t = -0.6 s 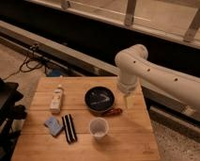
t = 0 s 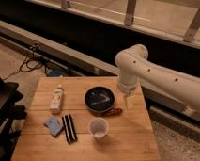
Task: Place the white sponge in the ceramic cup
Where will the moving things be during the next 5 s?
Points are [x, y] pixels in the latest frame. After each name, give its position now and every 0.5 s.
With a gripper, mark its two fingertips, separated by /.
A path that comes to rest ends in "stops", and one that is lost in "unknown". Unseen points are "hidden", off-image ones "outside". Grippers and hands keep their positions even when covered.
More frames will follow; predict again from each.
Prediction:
robot's right gripper: [129, 110]/[118, 94] [129, 110]/[118, 94] [129, 110]/[118, 94] [125, 110]/[114, 93] [120, 108]/[108, 92] [110, 104]/[98, 90] [103, 106]/[90, 89] [102, 107]/[88, 90] [93, 109]/[79, 92] [89, 110]/[74, 93] [82, 111]/[68, 95]

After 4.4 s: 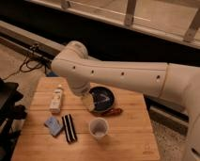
robot's right gripper: [91, 110]/[76, 93] [83, 110]/[69, 95] [75, 112]/[62, 97] [71, 113]/[59, 99] [69, 113]/[57, 99] [63, 108]/[47, 93] [61, 115]/[45, 100] [60, 117]/[45, 103] [60, 118]/[45, 105] [59, 119]/[45, 106] [59, 120]/[44, 107]

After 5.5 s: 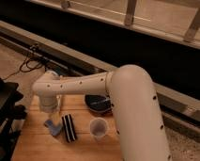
blue-gray sponge: [54, 126] [54, 124] [55, 121] [55, 119] [55, 116] [56, 113] [56, 111] [56, 108] [57, 106] [57, 103] [62, 105]
robot's right gripper: [56, 125]/[42, 112] [57, 131]/[43, 118] [61, 133]/[48, 120] [60, 131]/[47, 119] [57, 128]/[48, 120] [56, 127]/[48, 120] [56, 126]/[48, 120] [52, 119]/[48, 116] [53, 111]/[49, 108] [62, 104]/[58, 101] [70, 102]/[66, 98]

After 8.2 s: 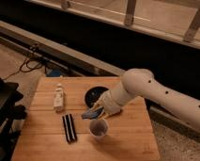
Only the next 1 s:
blue-gray sponge: [93, 114] [97, 116] [102, 122]
robot's right gripper: [96, 118]/[92, 114] [101, 120]/[97, 116] [106, 127]/[103, 122]

